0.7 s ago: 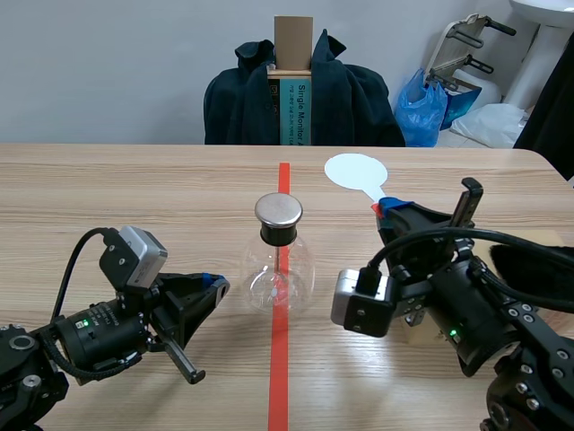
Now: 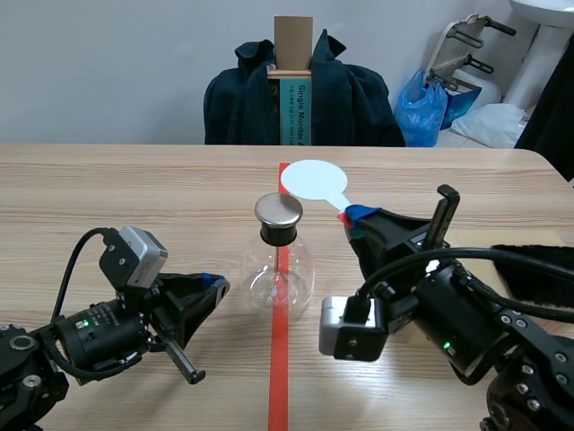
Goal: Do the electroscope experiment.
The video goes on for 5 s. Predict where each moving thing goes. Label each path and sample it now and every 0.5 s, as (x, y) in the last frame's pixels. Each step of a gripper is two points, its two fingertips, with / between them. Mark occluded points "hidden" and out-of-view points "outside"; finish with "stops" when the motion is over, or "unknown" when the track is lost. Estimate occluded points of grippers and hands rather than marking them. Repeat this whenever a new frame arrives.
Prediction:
round metal paddle with red-taped handle: (319, 185) (305, 191) (291, 198) (345, 177) (345, 178) (295, 195) (291, 198) (309, 189) (370, 161) (434, 56) (480, 98)
robot's right gripper: (346, 221)/(346, 220) (321, 237)/(321, 236) (329, 231)/(329, 230) (374, 210)/(375, 209) (369, 212)/(369, 211) (329, 231)/(329, 230) (326, 233)/(326, 232) (341, 224)/(341, 223) (391, 196)/(392, 195) (455, 108)/(456, 107) (530, 151)/(531, 150)

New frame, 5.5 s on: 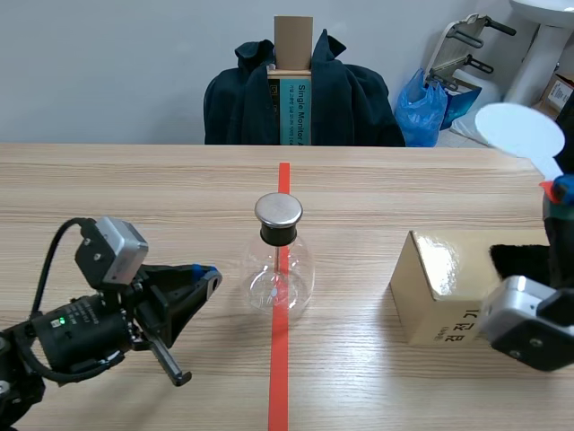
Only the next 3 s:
round metal paddle with red-taped handle: (526, 140) (483, 210) (468, 255) (462, 266) stops
robot's left gripper: (213, 274)/(213, 274) (145, 217)/(198, 286) (114, 212)/(180, 301) (113, 220)/(178, 309) stops
robot's right gripper: (558, 191)/(559, 190) (507, 253)/(508, 252) (491, 296)/(492, 295) (474, 324)/(497, 283) (488, 405)/(507, 355) (530, 250)/outside (464, 178)/(524, 120)

